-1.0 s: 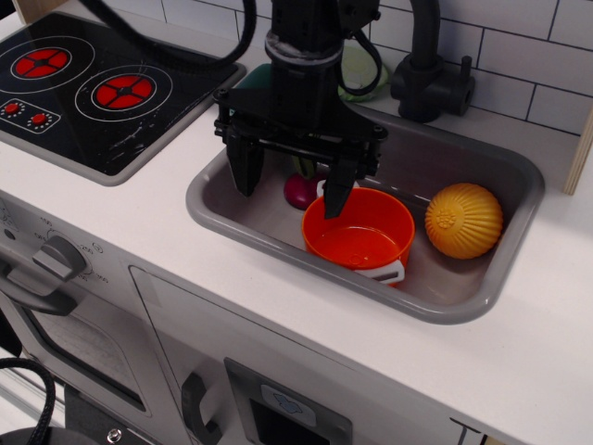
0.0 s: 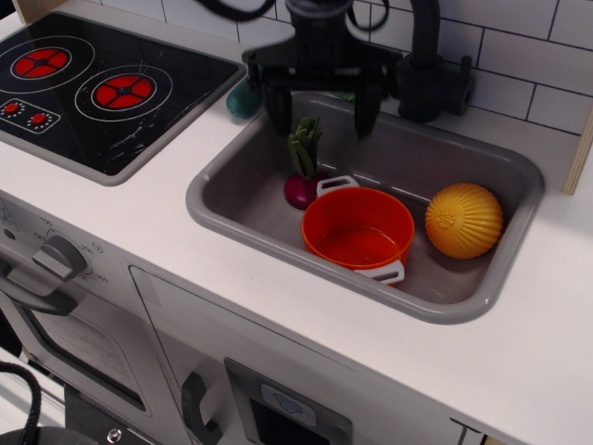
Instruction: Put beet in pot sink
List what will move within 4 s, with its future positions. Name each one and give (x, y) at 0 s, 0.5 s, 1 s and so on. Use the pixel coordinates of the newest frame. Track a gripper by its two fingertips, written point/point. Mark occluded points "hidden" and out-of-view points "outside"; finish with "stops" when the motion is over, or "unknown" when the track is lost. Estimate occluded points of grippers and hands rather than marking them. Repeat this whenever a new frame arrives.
purple toy beet with green leaves: (304, 171) (304, 171) (304, 171) (305, 167) (313, 149) (332, 109) (335, 153) (372, 206) (368, 227)
black robot gripper: (283, 135)/(362, 136) (267, 125)/(338, 117) (275, 153)/(345, 144) (292, 144)/(327, 140) (309, 116)/(327, 111) (312, 73)/(331, 68) (313, 110)/(335, 104) (352, 159)/(382, 156) (331, 159)/(392, 151)

